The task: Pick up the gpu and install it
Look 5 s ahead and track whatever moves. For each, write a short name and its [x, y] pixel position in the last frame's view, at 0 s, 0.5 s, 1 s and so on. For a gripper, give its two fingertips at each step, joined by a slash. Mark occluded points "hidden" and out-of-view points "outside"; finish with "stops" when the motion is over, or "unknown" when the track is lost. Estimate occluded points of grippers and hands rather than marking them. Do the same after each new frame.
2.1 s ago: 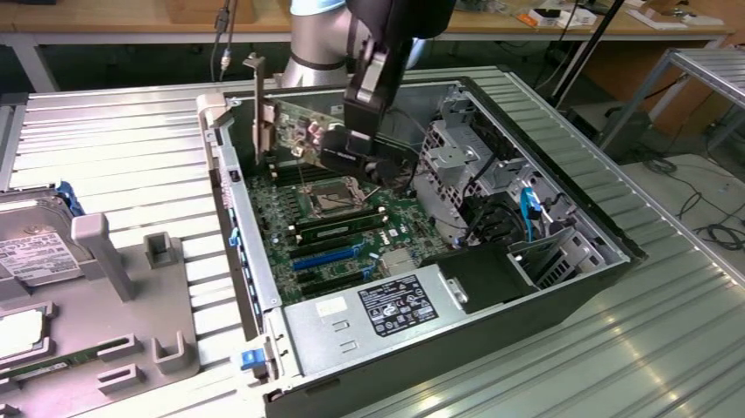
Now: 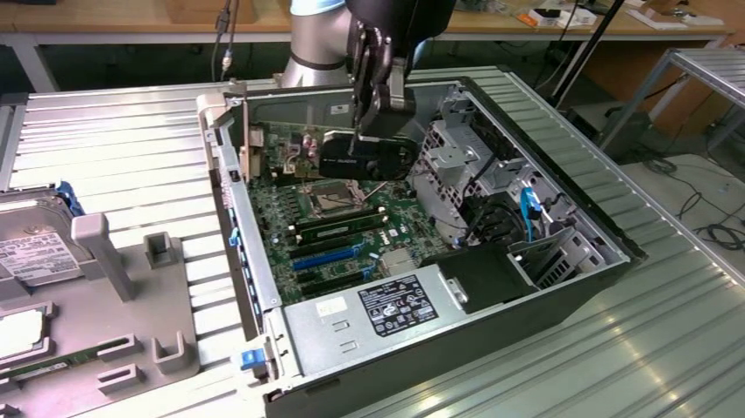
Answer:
graphics card: [331, 152] [330, 154] [329, 156] [329, 160] [329, 164] [329, 165] [330, 165] [333, 167] [336, 168] [338, 169] [341, 171]
gripper: [358, 139]/[360, 151] [357, 139]/[361, 152] [356, 140]/[361, 152] [355, 140]/[362, 152] [354, 141]/[362, 153] [354, 142]/[363, 153] [354, 142]/[362, 153] [362, 140]/[370, 152] [368, 140]/[376, 151] [366, 147]/[374, 159] [365, 150]/[373, 161]

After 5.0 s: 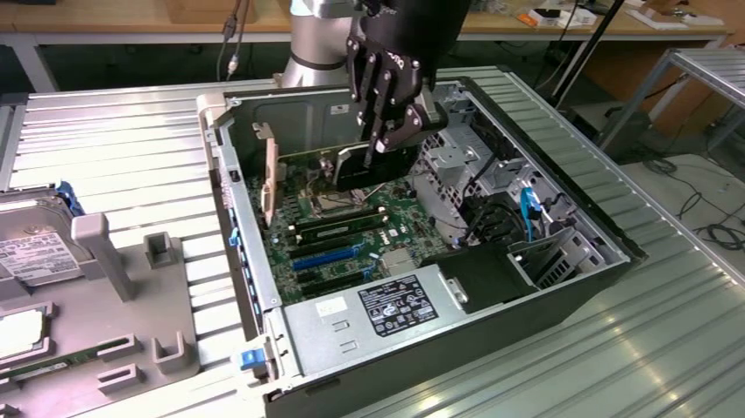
graphics card: [341, 171] [343, 171] [346, 171] [348, 171] [348, 171] [347, 177] [347, 181] [347, 184] [346, 187] stops
gripper: [365, 150]/[373, 161] [368, 151]/[375, 163] [369, 151]/[376, 162] [371, 150]/[378, 161] [372, 150]/[379, 161] [370, 157]/[377, 168] [370, 165]/[376, 176] [370, 166]/[375, 177] stops

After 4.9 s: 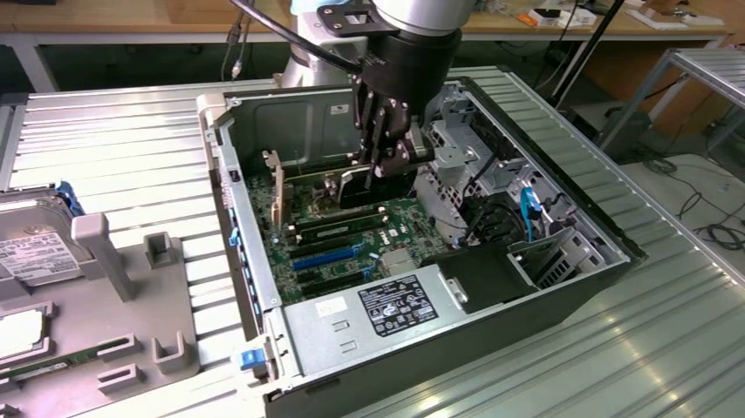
graphics card: [345, 190] [345, 191] [343, 196] [342, 201] [339, 209] [337, 214] [336, 218] [335, 219] [334, 221] stops
gripper: [368, 171]/[374, 182] [368, 171]/[374, 182] [367, 178]/[372, 189] [364, 186]/[369, 197] [361, 194]/[365, 205] [358, 202]/[362, 213] [357, 205]/[361, 216] [356, 208]/[360, 218] [354, 211]/[358, 222] stops

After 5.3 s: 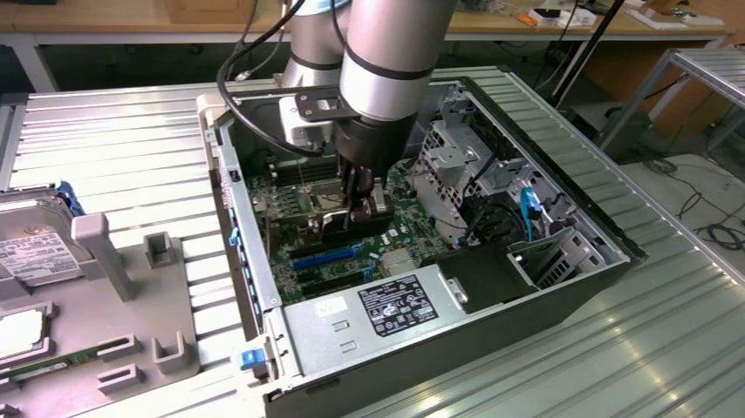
graphics card: [329, 224] [329, 226] [329, 227] [329, 229] [329, 230] [328, 232] [326, 233] [325, 236] stops
gripper: [348, 213]/[352, 224] [347, 217]/[350, 227] [343, 218]/[347, 228] [345, 218]/[349, 228] [349, 217]/[353, 228] [350, 220]/[354, 230] [346, 222]/[351, 232] [344, 224]/[348, 234] [343, 229]/[347, 240] stops

